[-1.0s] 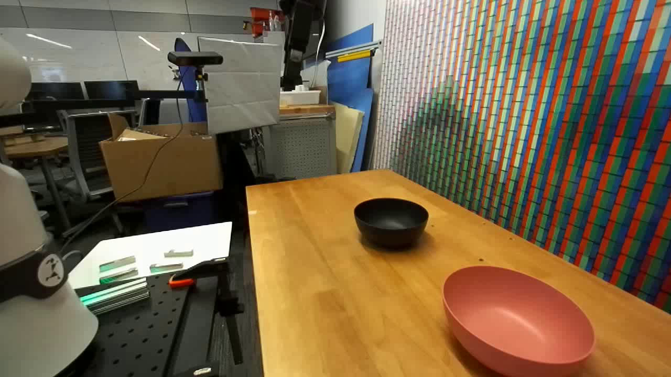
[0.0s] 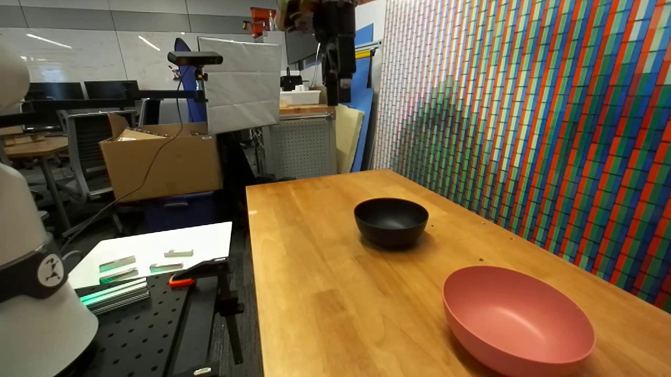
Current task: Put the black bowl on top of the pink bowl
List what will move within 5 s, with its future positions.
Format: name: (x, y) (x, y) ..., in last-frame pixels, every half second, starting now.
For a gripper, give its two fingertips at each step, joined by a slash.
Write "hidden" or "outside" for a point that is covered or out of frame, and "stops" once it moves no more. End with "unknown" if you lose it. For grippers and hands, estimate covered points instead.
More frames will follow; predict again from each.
black bowl: (391, 222) (391, 222) (392, 223) (393, 224) (399, 226) (412, 228) (424, 201) (431, 150) (464, 126) (475, 157) (505, 196)
gripper: (346, 103)/(334, 107) (363, 155)/(351, 153) (365, 186)/(351, 184) (378, 218)/(361, 216) (391, 234)/(382, 232) (398, 231)/(395, 231) (406, 220)/(404, 219) (411, 162)/(409, 162) (448, 130)/(445, 131) (455, 162)/(452, 163) (476, 199)/(473, 199)

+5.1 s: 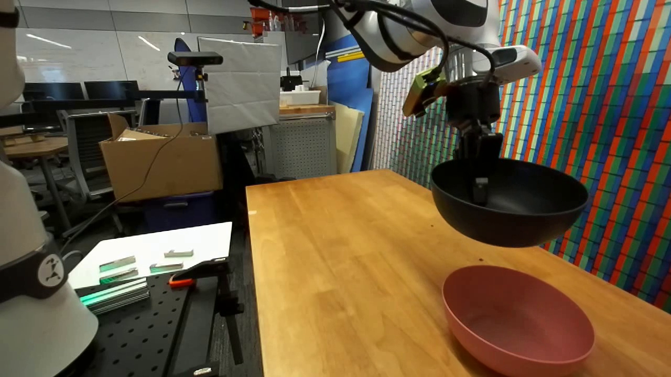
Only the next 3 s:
black bowl: (510, 201) (525, 236) (517, 270) (512, 290) (507, 284) (503, 278) (503, 278)
pink bowl: (518, 319) (518, 319) (518, 319) (512, 313) (505, 302) (503, 296) (503, 296)
gripper: (481, 204)/(478, 204) (494, 237)/(490, 237) (479, 274)/(475, 273) (487, 282)/(478, 280) (504, 262)/(480, 258) (487, 183)/(464, 187) (435, 91)/(418, 100)

